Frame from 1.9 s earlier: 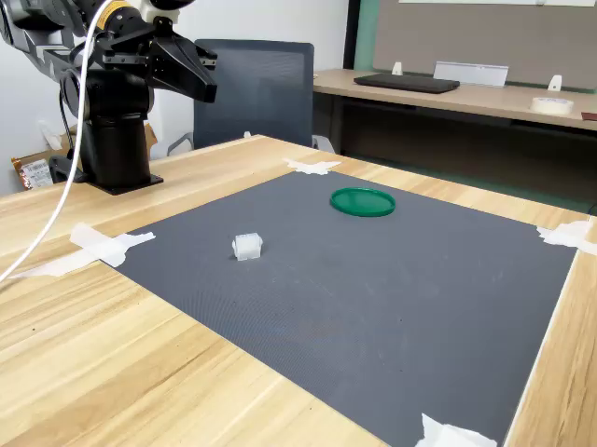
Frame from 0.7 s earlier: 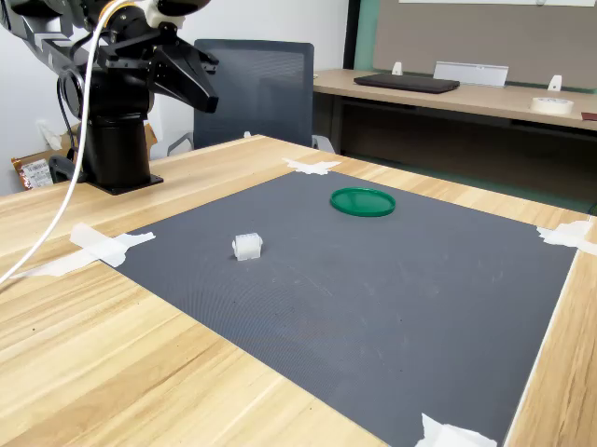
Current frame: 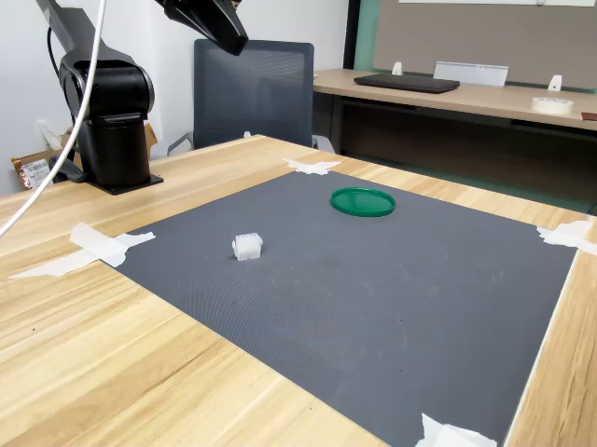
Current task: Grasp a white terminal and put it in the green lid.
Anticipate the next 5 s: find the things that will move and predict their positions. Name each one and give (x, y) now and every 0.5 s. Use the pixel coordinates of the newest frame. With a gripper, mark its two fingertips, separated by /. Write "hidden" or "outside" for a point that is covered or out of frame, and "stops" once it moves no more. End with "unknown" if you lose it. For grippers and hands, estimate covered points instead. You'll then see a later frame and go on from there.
black robot gripper: (240, 48)/(243, 47) (242, 48)/(246, 45) (253, 46)/(255, 43) (289, 30)/(286, 27) (282, 59)/(275, 55) (271, 110)/(250, 106) (253, 177)/(230, 166) (253, 225)/(231, 209) (257, 249)/(238, 231) (258, 259)/(240, 242) (254, 257)/(244, 246)

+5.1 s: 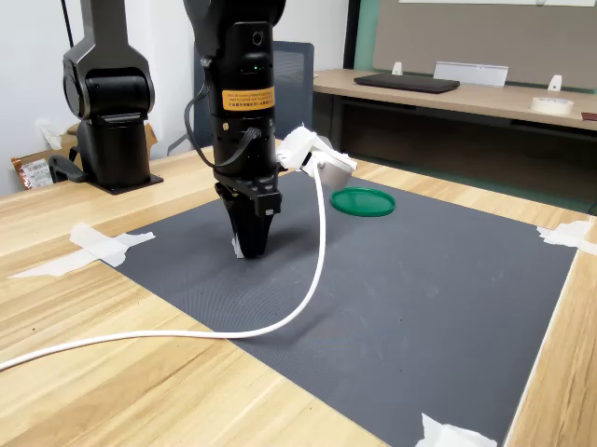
white terminal: (246, 244) (279, 182) (338, 132) (355, 149) (364, 176) (362, 184) (360, 193) stops
black robot gripper: (254, 256)/(244, 247) (290, 191)/(278, 183) (347, 140)/(336, 133) (363, 156)/(351, 150) (370, 183)/(360, 177) (396, 162)/(378, 156) (422, 141)/(396, 136) (380, 76)/(368, 75) (282, 66)/(284, 62) (256, 79)/(259, 76) (231, 92)/(234, 90)

